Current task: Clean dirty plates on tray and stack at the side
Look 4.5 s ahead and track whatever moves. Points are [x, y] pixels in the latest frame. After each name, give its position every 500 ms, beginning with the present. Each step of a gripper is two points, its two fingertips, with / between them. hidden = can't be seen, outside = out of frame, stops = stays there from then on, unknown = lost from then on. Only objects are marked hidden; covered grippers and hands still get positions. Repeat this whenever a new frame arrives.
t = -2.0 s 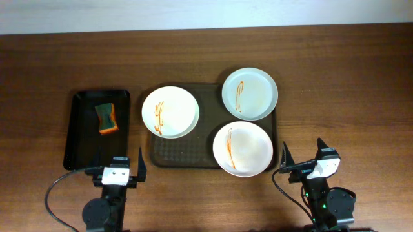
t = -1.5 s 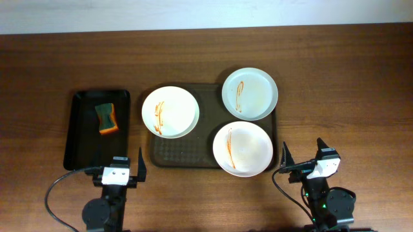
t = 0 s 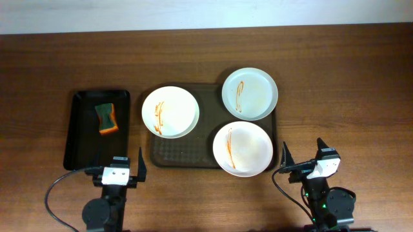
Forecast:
white plate with sauce streaks: [170, 112] [170, 112] [170, 112] [170, 112] [170, 112] [170, 112] [171, 115] [176, 119] [179, 117] [179, 117]
green and orange sponge: [106, 119] [106, 119] [106, 119] [106, 119] [106, 119] [106, 119] [106, 119] [106, 119] [111, 114] [116, 107]
robot's left gripper: [102, 146]/[138, 149] [102, 146]/[138, 149] [107, 143]/[143, 148] [109, 126]/[145, 135] [120, 109]/[150, 115] [117, 108]/[148, 109] [76, 120]/[108, 110] [83, 125]/[114, 116] [98, 119]/[114, 116] [108, 117]/[108, 117]
robot's right gripper: [283, 142]/[316, 138] [283, 142]/[316, 138] [281, 141]/[313, 135] [278, 136]/[312, 124] [257, 106]/[285, 98] [197, 98]/[211, 96] [192, 109]/[201, 108] [203, 120]/[203, 120] [205, 114]/[206, 114] [205, 114]/[206, 114]

